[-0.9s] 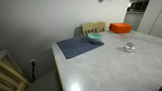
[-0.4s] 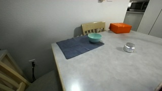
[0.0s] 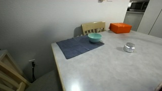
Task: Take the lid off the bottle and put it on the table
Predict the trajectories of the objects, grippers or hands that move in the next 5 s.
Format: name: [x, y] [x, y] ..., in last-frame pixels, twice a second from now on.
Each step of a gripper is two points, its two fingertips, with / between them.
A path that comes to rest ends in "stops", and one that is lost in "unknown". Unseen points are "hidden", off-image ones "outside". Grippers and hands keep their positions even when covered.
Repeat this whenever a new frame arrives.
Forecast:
gripper: outside outside outside/[161, 16] [154, 28]/[152, 29] [148, 28]/[144, 29] [141, 35]/[136, 36] [140, 34]/[135, 35] [137, 35]/[131, 37] [136, 42]/[130, 43] [134, 44]/[128, 46] [132, 45]/[128, 47]

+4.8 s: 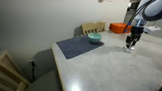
silver lid: [130, 45] [132, 42] [134, 39] [138, 35] [146, 29] [143, 39] [138, 43] [135, 41] [132, 40] [132, 42] [131, 42]
gripper: [133, 45]/[128, 47] [132, 45]/[128, 47] [134, 43]/[130, 45] [140, 33]/[135, 34] [148, 29]/[143, 29] [146, 39]/[140, 40] [141, 43]/[136, 45] [137, 41]/[132, 42] [135, 41]/[129, 41] [134, 43]/[129, 43] [135, 42]/[129, 43]

